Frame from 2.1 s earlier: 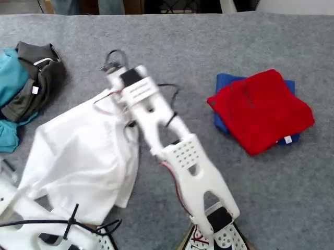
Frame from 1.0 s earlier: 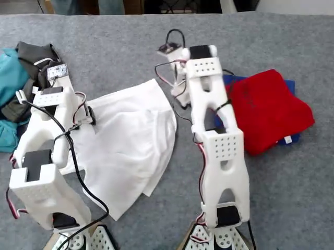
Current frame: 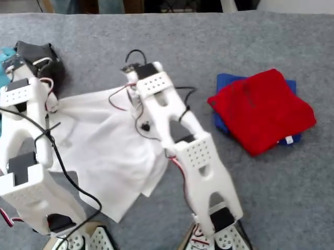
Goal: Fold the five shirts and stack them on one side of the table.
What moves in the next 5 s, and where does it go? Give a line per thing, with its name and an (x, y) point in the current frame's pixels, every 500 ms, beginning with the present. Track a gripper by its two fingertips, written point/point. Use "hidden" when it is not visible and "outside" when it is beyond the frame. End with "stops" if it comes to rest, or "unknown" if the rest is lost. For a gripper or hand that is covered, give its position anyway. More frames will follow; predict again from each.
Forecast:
white printed T-shirt: (109, 146) (116, 148) (123, 151) (116, 153) (100, 162) (96, 164) stops
left gripper: (51, 112)/(55, 109) (50, 115)/(54, 112) (49, 117)/(53, 115) (33, 124)/(37, 121) (7, 156)/(10, 152) (24, 134)/(34, 124) (51, 108)/(67, 94) (71, 104)/(87, 93) (77, 108)/(92, 98) (75, 105)/(90, 95) (75, 106)/(90, 96)
right gripper: (145, 129)/(150, 127) (163, 143)/(168, 141) (181, 157)/(186, 155) (174, 138)/(180, 135) (161, 144)/(167, 141) (166, 139)/(171, 137) (171, 132)/(176, 130) (172, 128)/(177, 126) (173, 125)/(179, 123) stops

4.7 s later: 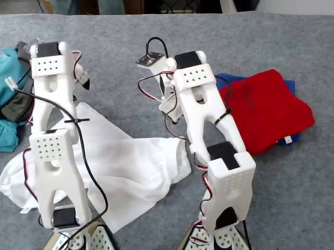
white printed T-shirt: (96, 165) (96, 165) (96, 166) (95, 162) (91, 150) (81, 144) (73, 149) (79, 154) (83, 162) (85, 163) (86, 163)
left gripper: (73, 101)/(88, 90) (77, 109)/(91, 101) (80, 114)/(90, 108) (75, 101)/(81, 97) (62, 72)/(67, 69) (23, 62)/(28, 59) outside (4, 102)/(8, 98) (2, 113)/(5, 109) (4, 119)/(7, 115) (9, 122)/(12, 118)
right gripper: (174, 122)/(179, 120) (174, 122)/(179, 120) (174, 122)/(179, 120) (171, 119)/(176, 117) (164, 111)/(169, 109) (139, 128)/(144, 126) (122, 153)/(128, 150) (148, 164)/(153, 160) (148, 185)/(153, 181) (136, 145)/(141, 141) (137, 149)/(142, 146)

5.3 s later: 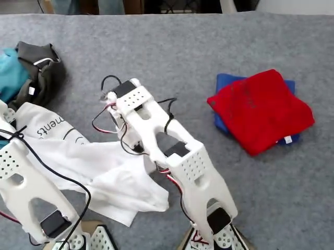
white printed T-shirt: (87, 164) (99, 157) (101, 156) (100, 158) (97, 162) stops
right gripper: (137, 151)/(142, 148) (137, 105)/(142, 103) (142, 112)/(148, 110) (139, 131)/(145, 128) (142, 162)/(147, 159) (157, 187)/(162, 183) (147, 130)/(153, 127) (138, 117)/(144, 115) (136, 123)/(142, 121) (138, 125)/(144, 123) (141, 126)/(146, 124)

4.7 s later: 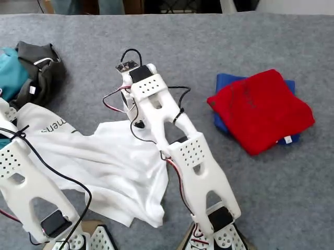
white printed T-shirt: (95, 162) (97, 162) (99, 157) (97, 117) (113, 80) (114, 117) (117, 123) (124, 99) (127, 83) (147, 124) (121, 118)
left gripper: (13, 123)/(16, 120) (13, 123)/(16, 120) (18, 118)/(22, 114) (4, 65)/(7, 62) outside outside (0, 145)/(2, 143) outside (0, 107)/(2, 105) (0, 139)/(2, 137) (21, 81)/(26, 78)
right gripper: (139, 127)/(145, 125) (142, 126)/(148, 124) (131, 105)/(136, 103) (152, 31)/(160, 27) (197, 3)/(217, 2) (196, 0)/(223, 0) (217, 1)/(239, 0) (203, 0)/(230, 0) (216, 0)/(244, 0) (250, 3)/(266, 1) (175, 2)/(182, 0)

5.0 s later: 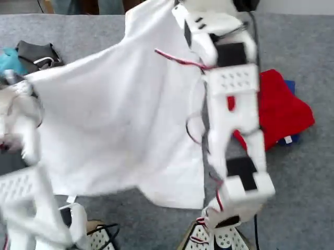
white printed T-shirt: (121, 118) (113, 79) (122, 96) (122, 111) (120, 116) (120, 115) (120, 115) (120, 115) stops
left gripper: (21, 81)/(26, 78) (18, 38)/(23, 36) (34, 69)/(39, 68) (58, 134)/(66, 133) (34, 139)/(45, 136) (46, 141)/(56, 137) (31, 140)/(42, 133) (19, 140)/(31, 130) (23, 139)/(33, 132) (25, 139)/(34, 133) (26, 136)/(36, 131)
right gripper: (175, 2)/(182, 0) (168, 2)/(175, 0) (166, 18)/(173, 15) (173, 104)/(180, 102) (180, 105)/(187, 103) (190, 116)/(198, 114) (184, 112)/(192, 110) (177, 112)/(185, 110) (164, 125)/(171, 121) (154, 135)/(160, 131) (156, 128)/(162, 125)

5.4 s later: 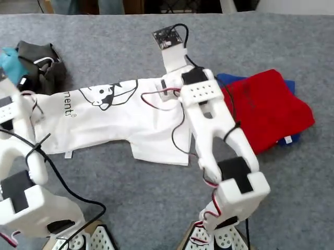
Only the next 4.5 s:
white printed T-shirt: (119, 118) (119, 115) (119, 110) stops
left gripper: (32, 125)/(40, 120) (44, 105)/(50, 103) (45, 99)/(51, 97) (45, 106)/(50, 103) stops
right gripper: (170, 94)/(176, 92) (172, 86)/(178, 83) (177, 76)/(184, 74) (179, 70)/(185, 68) (169, 119)/(176, 116) (160, 147)/(167, 144) (154, 145)/(160, 142) (153, 143)/(159, 140) (156, 144)/(162, 141) (158, 144)/(163, 141)

